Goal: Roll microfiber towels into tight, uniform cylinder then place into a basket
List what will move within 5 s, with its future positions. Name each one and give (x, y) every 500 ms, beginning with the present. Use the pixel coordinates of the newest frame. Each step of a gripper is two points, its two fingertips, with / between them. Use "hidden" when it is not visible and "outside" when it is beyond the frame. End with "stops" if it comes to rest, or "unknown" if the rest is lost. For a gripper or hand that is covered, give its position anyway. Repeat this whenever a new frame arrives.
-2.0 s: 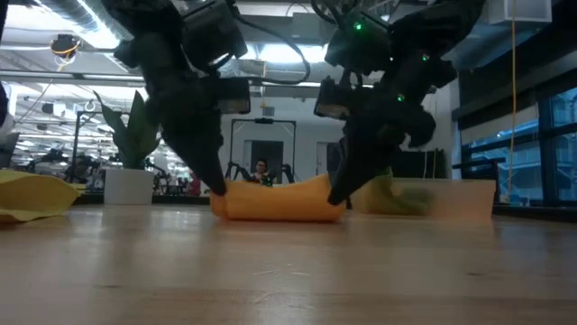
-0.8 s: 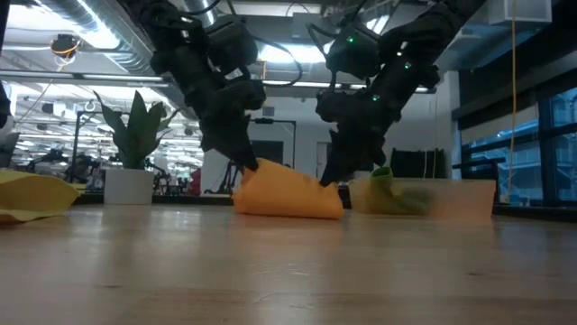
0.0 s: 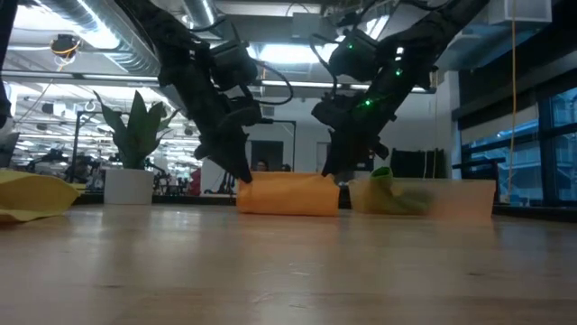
orange microfiber towel: (288, 194) (284, 199) (277, 199) (276, 201) (276, 202) (276, 203) (276, 203) (276, 203) (275, 201) (275, 197) (274, 193)
robot's left gripper: (246, 184)/(246, 184) (246, 190)/(246, 190) (243, 190)/(247, 190) (249, 167)/(254, 166) (234, 178)/(230, 177) (245, 195)/(242, 198) (244, 213)/(241, 217) (243, 215)/(239, 218) (239, 218)/(238, 218) (222, 205)/(222, 205) (237, 173)/(237, 173)
robot's right gripper: (327, 177)/(327, 177) (327, 194)/(327, 194) (324, 191)/(329, 192) (311, 160)/(320, 162) (310, 172)/(308, 172) (308, 196)/(307, 191) (308, 210)/(307, 205) (307, 221)/(305, 216) (307, 219)/(307, 218) (305, 201)/(305, 202) (306, 186)/(306, 186)

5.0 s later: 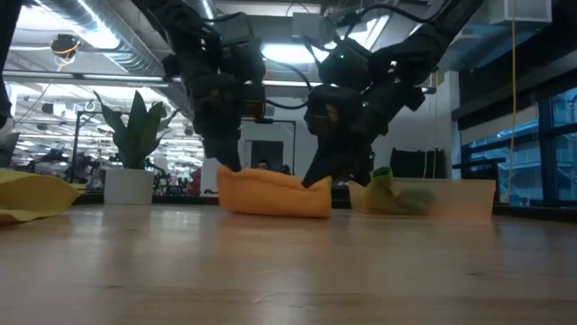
orange microfiber towel: (274, 193) (270, 189) (268, 189) (257, 188) (259, 188) (255, 186) (261, 189) (263, 199) stops
robot's left gripper: (237, 173)/(237, 173) (235, 170)/(235, 170) (236, 167)/(236, 167) (218, 173)/(218, 173) (222, 168)/(222, 168) (200, 159)/(200, 159) (214, 170)/(214, 170) (224, 182)/(224, 182) (224, 196)/(224, 196) (224, 197)/(227, 195) (223, 170)/(226, 167)
robot's right gripper: (306, 186)/(306, 186) (297, 173)/(297, 173) (299, 175)/(299, 175) (293, 171)/(294, 172) (293, 171)/(293, 171) (292, 155)/(292, 156) (292, 157)/(292, 158) (300, 190)/(301, 190) (299, 191)/(300, 193) (296, 189)/(305, 198) (296, 181)/(304, 190)

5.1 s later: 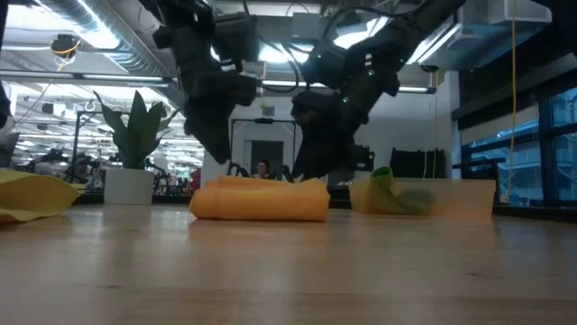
orange microfiber towel: (260, 200) (260, 200) (259, 200) (257, 203) (258, 203) (278, 188) (302, 168) (325, 149) (390, 157) (440, 168) (435, 185)
robot's left gripper: (223, 163)/(226, 160) (221, 155)/(218, 151) (218, 190)/(216, 189) (214, 194)/(213, 194) (213, 126)/(213, 123) (211, 84)/(212, 80) (210, 83)/(211, 79) (210, 83)/(211, 78) (211, 82)/(212, 78) (221, 70)/(222, 65) (225, 65)/(226, 60)
robot's right gripper: (294, 176)/(302, 185) (298, 164)/(294, 169) (285, 198)/(281, 198) (277, 200)/(275, 200) (284, 218)/(283, 217) (290, 231)/(290, 231) (303, 198)/(303, 198) (333, 136)/(334, 136) (407, 121)/(408, 121) (439, 167)/(440, 166) (433, 183)/(434, 183)

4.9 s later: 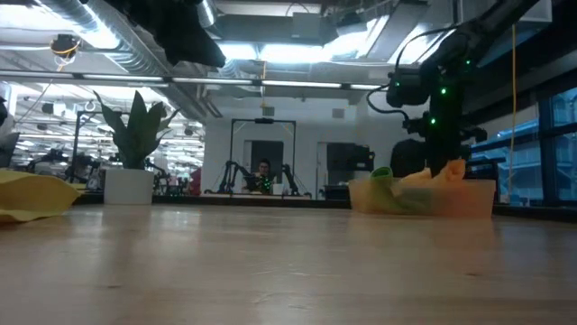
orange microfiber towel: (435, 182) (438, 194) (438, 200) stops
yellow microfiber towel: (29, 196) (29, 196) (29, 196) (29, 196) (29, 196) (29, 196) (29, 196) (29, 196) (29, 196) (29, 196) (40, 174)
robot's left gripper: (225, 65)/(226, 60) (225, 64)/(226, 59) (225, 65)/(225, 59) (224, 66)/(224, 61) (168, 106)/(171, 99) (73, 106)/(82, 97) outside outside outside outside outside
robot's right gripper: (436, 180)/(438, 179) (437, 197)/(439, 196) (427, 202)/(440, 198) (407, 158)/(424, 154) (370, 106)/(384, 107) (345, 76)/(353, 86) (323, 32)/(328, 52) outside/(300, 10) outside/(297, 17) stops

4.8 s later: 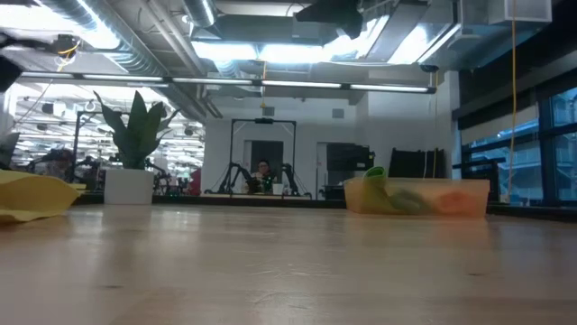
yellow microfiber towel: (29, 196) (58, 141) (134, 124) (182, 122) (209, 129) (227, 127) (231, 125) (228, 127) (246, 115) (269, 97) (276, 96)
robot's left gripper: outside (78, 50)/(78, 50) (159, 12)/(159, 12) (202, 11)/(202, 11) (222, 12)/(222, 12) (228, 7)/(228, 7) (227, 6)/(227, 6) (218, 15)/(218, 15) (224, 24)/(224, 24) outside outside
robot's right gripper: outside/(297, 17) outside/(288, 18) outside/(227, 20) (204, 4)/(220, 24) (216, 14)/(237, 28) (231, 37)/(253, 48) (242, 35)/(265, 44) (242, 59)/(260, 67) (264, 40)/(264, 41) (286, 16)/(286, 16) (293, 14)/(293, 15)

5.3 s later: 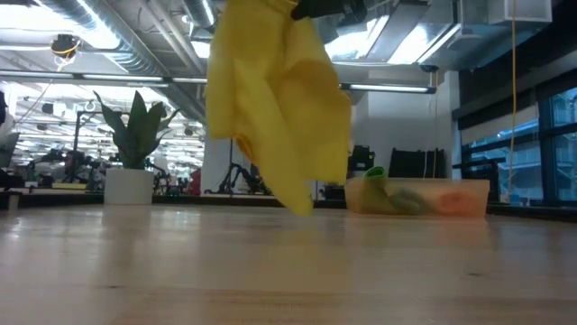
yellow microfiber towel: (278, 99) (285, 108) (290, 115) (291, 108) (293, 70) (303, 74) (292, 82) (287, 79) (304, 73) stops
robot's left gripper: outside outside (230, 11)/(230, 11) (233, 18)/(233, 18) (231, 12)/(231, 12) (231, 11)/(231, 11) (235, 36)/(236, 31) (253, 64)/(255, 62) (213, 62)/(218, 56) (240, 74)/(245, 62) (242, 86)/(247, 76)
robot's right gripper: (294, 17)/(294, 17) (295, 18)/(295, 18) (294, 18)/(294, 18) (297, 12)/(298, 12) outside outside outside outside outside outside outside

